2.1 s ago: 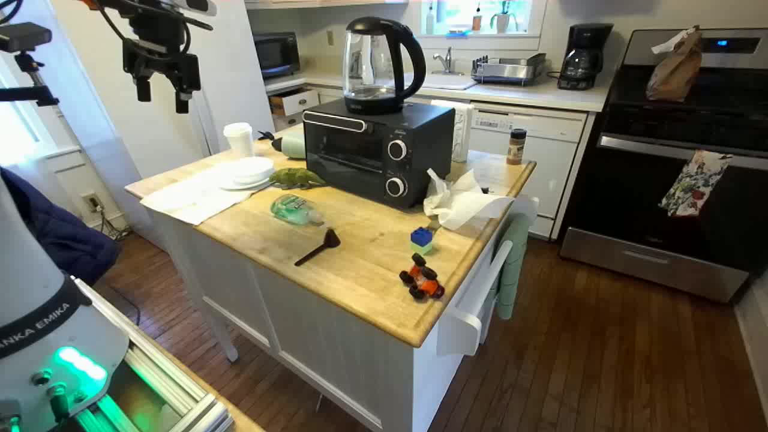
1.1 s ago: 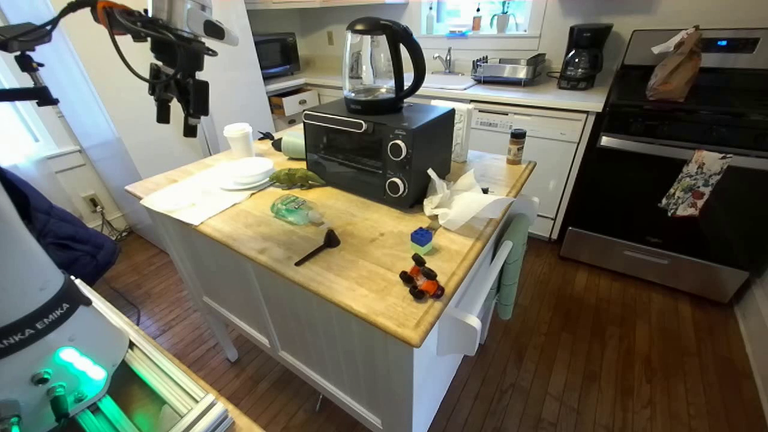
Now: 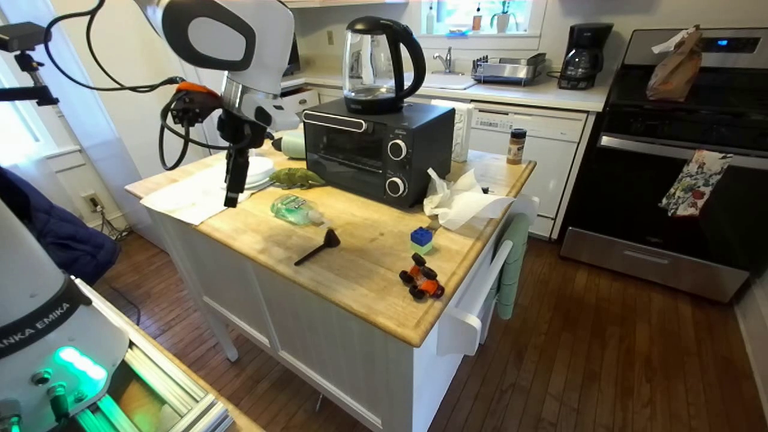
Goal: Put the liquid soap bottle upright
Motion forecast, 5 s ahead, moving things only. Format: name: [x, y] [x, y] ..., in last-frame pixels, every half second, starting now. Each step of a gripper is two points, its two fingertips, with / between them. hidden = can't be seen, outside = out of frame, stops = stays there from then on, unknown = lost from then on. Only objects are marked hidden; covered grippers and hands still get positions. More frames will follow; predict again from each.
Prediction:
clear green liquid soap bottle: [295, 211] [295, 211] [295, 211] [295, 211] [295, 211] [295, 211] [295, 211] [295, 212] [295, 212] [293, 200] [293, 194]
gripper: [231, 206]/[231, 185] [248, 210]/[255, 188] [276, 222]/[293, 197] [288, 228]/[308, 204] [300, 228]/[319, 205] [304, 223]/[322, 202] [307, 224]/[321, 208] [310, 222]/[317, 214] [312, 221]/[318, 214] [312, 210]/[318, 203] [313, 195]/[318, 188]

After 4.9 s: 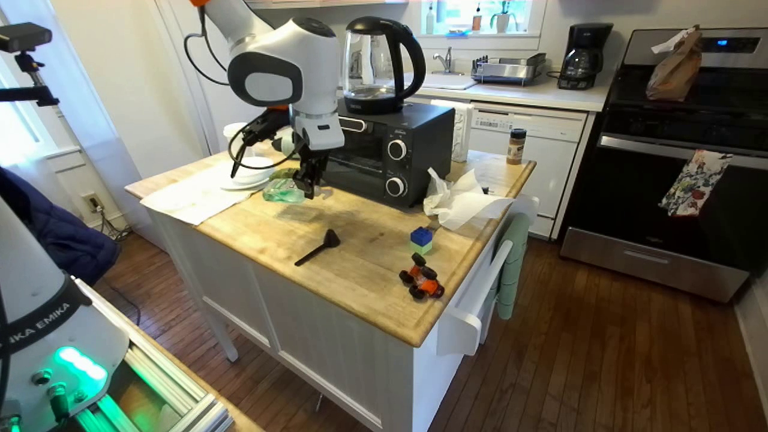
clear green liquid soap bottle: [290, 191] [302, 201] [316, 194] [321, 187] [325, 187] [330, 189] [334, 186] [334, 192] stops
gripper: [309, 197]/[315, 190] [319, 199]/[323, 192] [333, 186]/[335, 179] [334, 173]/[336, 167] [337, 169]/[338, 163] [338, 170]/[338, 165] [339, 167]/[338, 161] [337, 172]/[336, 167] [337, 173]/[337, 165] [336, 177]/[336, 160] [334, 179]/[334, 162]

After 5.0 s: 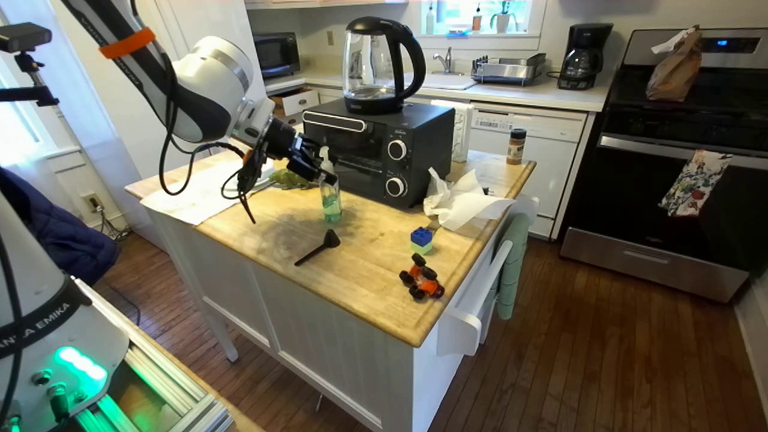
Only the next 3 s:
gripper: [334, 179]/[334, 162] [334, 177]/[333, 160] [339, 171]/[337, 156] [340, 162]/[338, 146] [331, 163]/[331, 144] [329, 136]/[329, 119] [317, 134]/[316, 120]

